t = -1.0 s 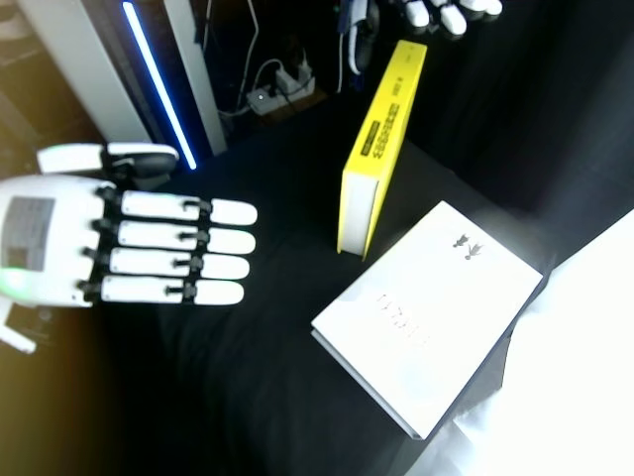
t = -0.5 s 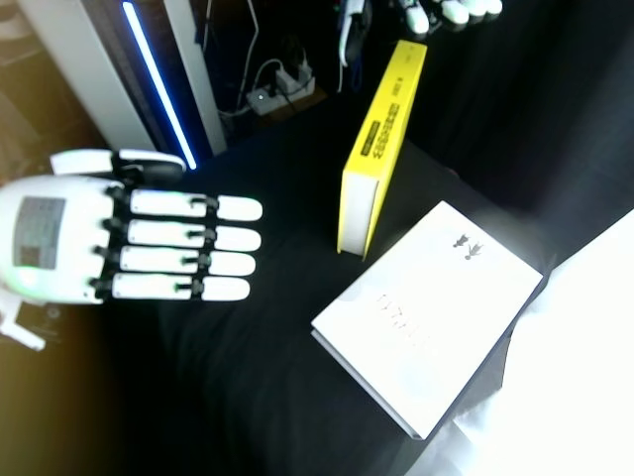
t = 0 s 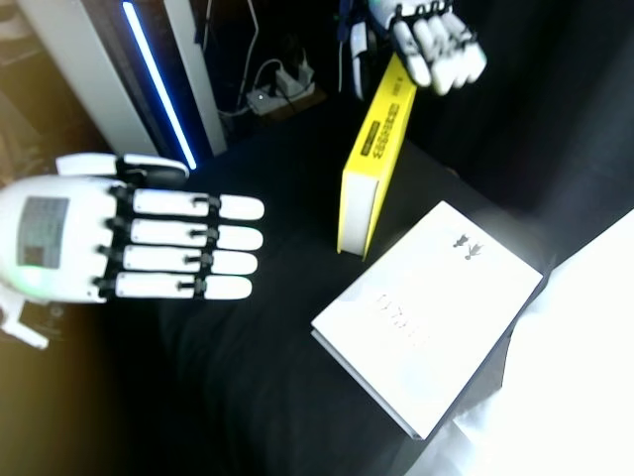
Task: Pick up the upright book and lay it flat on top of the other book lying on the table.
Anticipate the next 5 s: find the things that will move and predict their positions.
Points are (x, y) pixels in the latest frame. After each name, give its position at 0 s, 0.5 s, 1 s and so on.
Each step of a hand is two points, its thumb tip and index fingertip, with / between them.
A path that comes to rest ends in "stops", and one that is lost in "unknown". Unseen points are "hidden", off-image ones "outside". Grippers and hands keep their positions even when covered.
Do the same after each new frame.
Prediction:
yellow book: (381, 150) (363, 146) (363, 127) (384, 154) (368, 161) (364, 155) (362, 182) (370, 206) (386, 236) (400, 245) (406, 248)
left robot hand: (187, 173)/(263, 208) (188, 177)/(262, 206) (189, 180)/(262, 213) (202, 142)/(286, 154) (281, 113)/(371, 95) (311, 129)/(361, 130) (310, 166)/(354, 166) (315, 167)/(359, 159) (339, 180)/(383, 169) (357, 203)/(399, 197) (349, 218)/(390, 230)
right robot hand: (362, 96)/(424, 84) (357, 77)/(400, 97) (355, 52)/(404, 61) (371, 65)/(428, 79) (364, 67)/(400, 84) (358, 59)/(384, 75) (348, 73)/(395, 14) (358, 88)/(412, 18) (349, 100)/(412, 49) (345, 101)/(408, 58) (348, 98)/(407, 55)

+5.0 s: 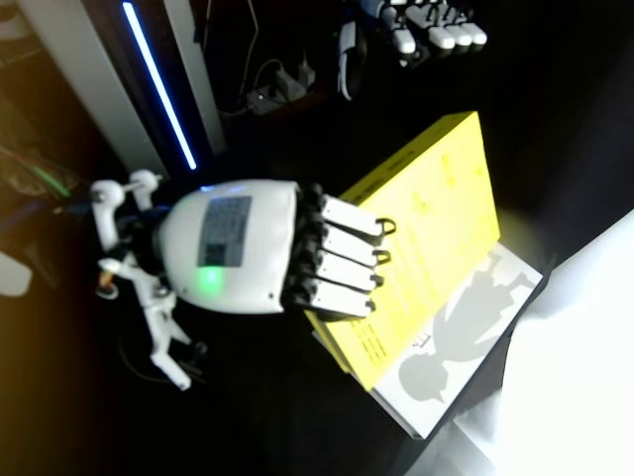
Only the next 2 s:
yellow book: (406, 248) (434, 264) (440, 273) (430, 300) (430, 300)
left robot hand: (349, 218)/(390, 230) (390, 238)/(432, 255) (390, 248)/(435, 268) (316, 216)/(408, 271) (275, 137)/(378, 171)

